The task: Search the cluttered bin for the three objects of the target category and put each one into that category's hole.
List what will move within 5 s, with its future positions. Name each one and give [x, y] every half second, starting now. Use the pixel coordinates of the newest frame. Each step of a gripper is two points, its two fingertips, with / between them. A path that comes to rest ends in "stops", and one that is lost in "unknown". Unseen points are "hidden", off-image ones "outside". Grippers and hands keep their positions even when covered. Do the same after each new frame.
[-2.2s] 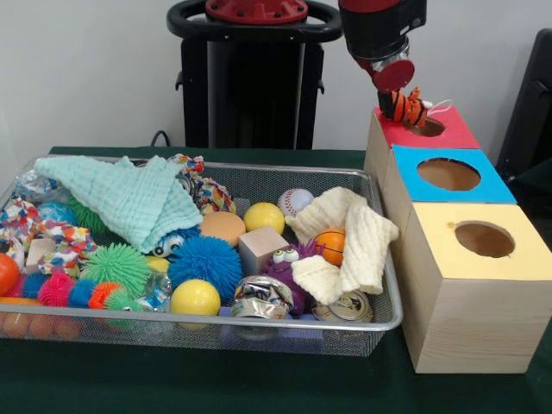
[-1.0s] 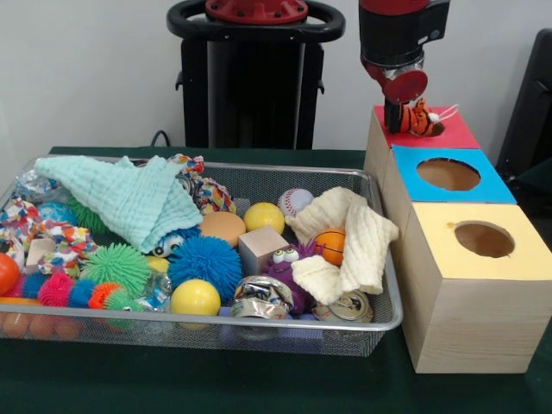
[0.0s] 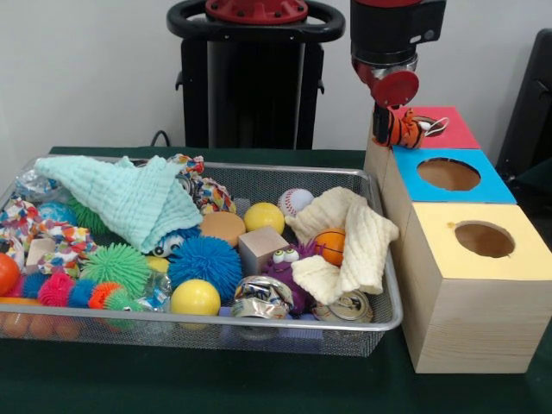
orange striped plush tiger: [402, 129] [399, 131] [414, 138] [438, 132] [450, 110] [436, 98] [415, 98] [407, 100] [403, 102] [402, 104] [401, 109]
gripper: [376, 133]/[376, 133] [375, 135]/[375, 135] [388, 139]/[388, 139] [417, 134]/[417, 134] [426, 112]/[426, 112] [411, 89]/[411, 89] [389, 94]/[389, 94] [384, 97]/[384, 97] [379, 108]/[379, 108] [379, 111]/[379, 111] [377, 116]/[377, 116]

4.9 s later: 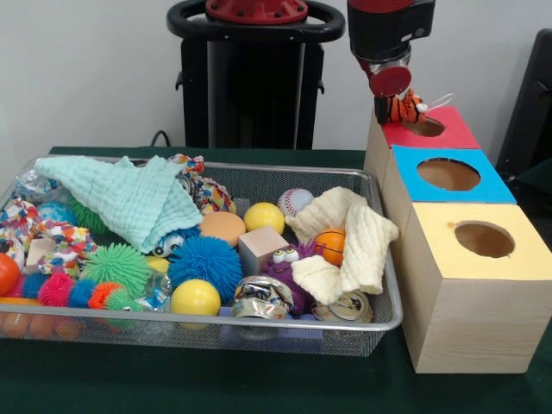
orange striped plush tiger: [401, 108] [403, 114] [406, 123] [402, 130] stops
gripper: [377, 115]/[377, 115] [378, 118]/[378, 118] [379, 130]/[379, 128] [378, 142]/[371, 126] [372, 144]/[366, 128] [369, 136]/[369, 136] [366, 137]/[366, 136] [368, 146]/[362, 130] [367, 156]/[362, 141] [398, 159]/[394, 144] [452, 137]/[443, 122]

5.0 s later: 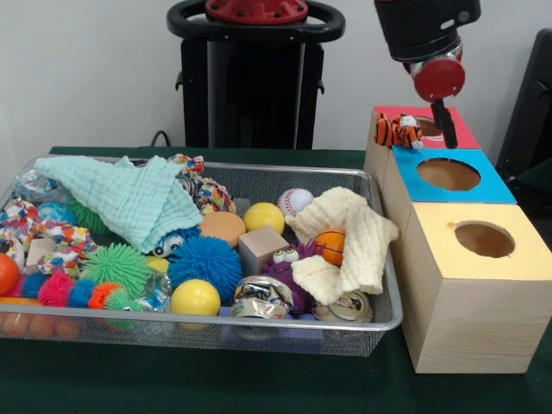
gripper: [448, 140]/[439, 125] [461, 116]/[450, 102] [434, 98]/[420, 83] [389, 107]/[378, 91] [359, 117]/[350, 101] [349, 128]/[341, 114] [341, 139]/[337, 127] [347, 143]/[343, 131] [374, 129]/[367, 118] [378, 121]/[373, 111] [361, 145]/[358, 135]

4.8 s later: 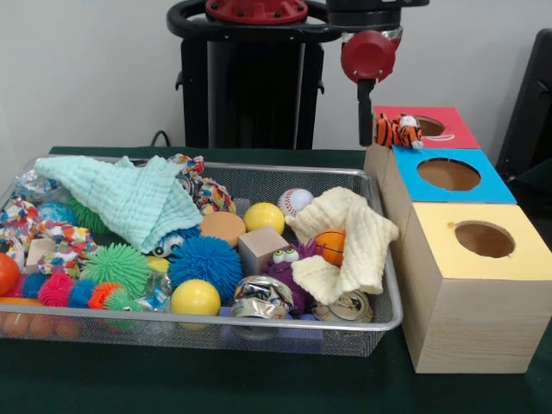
gripper: [362, 143]/[360, 133] [352, 189]/[348, 181] [411, 197]/[403, 189] [448, 174]/[436, 167] [430, 152]/[418, 143] [352, 147]/[345, 134] [360, 137]/[352, 123] [381, 119]/[373, 105] [403, 106]/[395, 93] [412, 105]/[403, 92] [422, 102]/[412, 89]

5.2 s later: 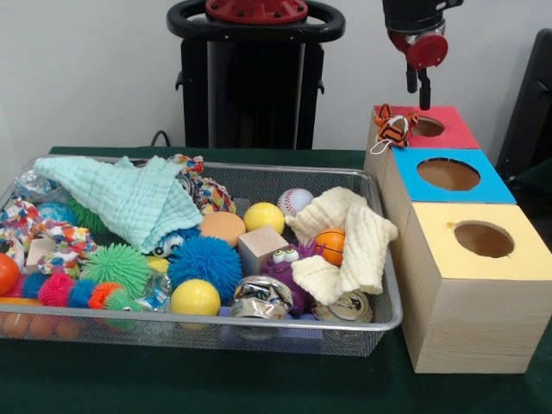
orange striped plush tiger: [395, 128] [395, 128] [395, 128] [395, 128] [395, 128] [395, 128] [395, 128] [395, 127] [393, 124] [394, 106] [395, 106]
gripper: [421, 102]/[411, 89] [403, 98]/[393, 84] [376, 90]/[368, 77] [362, 92]/[356, 80] [361, 116]/[357, 107] [378, 139]/[373, 132] [406, 145]/[402, 138] [412, 138]/[412, 138] [391, 130]/[391, 129] [378, 118]/[372, 104] [336, 102]/[329, 86]

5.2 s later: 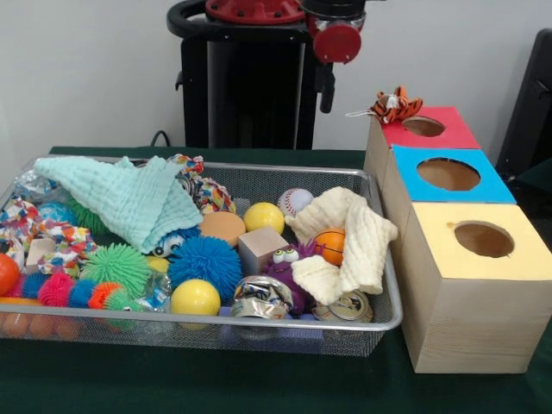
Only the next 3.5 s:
orange striped plush tiger: [396, 106] [397, 107] [397, 107] [397, 107] [397, 107] [398, 107] [408, 105] [420, 103]
wooden sorting box with three holes: [459, 240] [459, 240] [459, 240] [459, 240] [459, 240] [460, 240] [464, 238] [470, 236]
gripper: [322, 103]/[317, 87] [280, 76]/[280, 67] [358, 53]/[357, 46] [387, 92]/[381, 86] [358, 129]/[352, 121] [364, 139]/[358, 129] [379, 136]/[374, 126] [392, 121]/[387, 112]

